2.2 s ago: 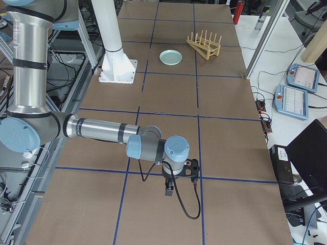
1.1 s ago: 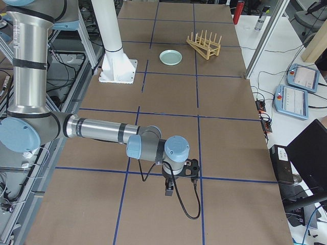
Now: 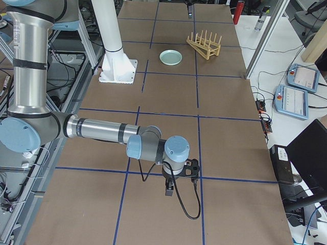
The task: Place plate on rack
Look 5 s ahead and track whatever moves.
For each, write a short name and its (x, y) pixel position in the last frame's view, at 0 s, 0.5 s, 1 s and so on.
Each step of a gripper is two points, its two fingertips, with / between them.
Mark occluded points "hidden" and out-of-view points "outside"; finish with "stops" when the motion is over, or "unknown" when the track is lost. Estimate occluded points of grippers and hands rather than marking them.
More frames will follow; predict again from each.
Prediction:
pale green plate: (171, 57) (171, 57) (171, 57) (171, 57) (171, 57) (171, 57) (170, 57) (173, 53) (190, 35) (203, 25) (214, 21)
robot's left gripper: (188, 18)/(189, 21) (185, 36)/(188, 41) (180, 53)/(183, 60) (174, 60)/(176, 67) (171, 63)/(172, 68) (171, 65)/(172, 67) (171, 66)/(171, 66) (175, 57)/(175, 57) (191, 33)/(191, 33) (208, 13)/(208, 13) (217, 10)/(217, 10)

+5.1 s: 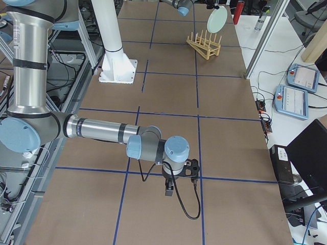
pale green plate: (217, 19) (217, 24) (215, 29) (213, 34) (213, 36) stops
robot's left gripper: (218, 12)/(218, 11) (218, 17)/(218, 17) (216, 23)/(217, 23) (214, 28)/(214, 28) (212, 30)/(214, 27) (207, 31)/(212, 26) (199, 24)/(203, 25) (195, 11)/(195, 17) outside/(187, 4) outside outside

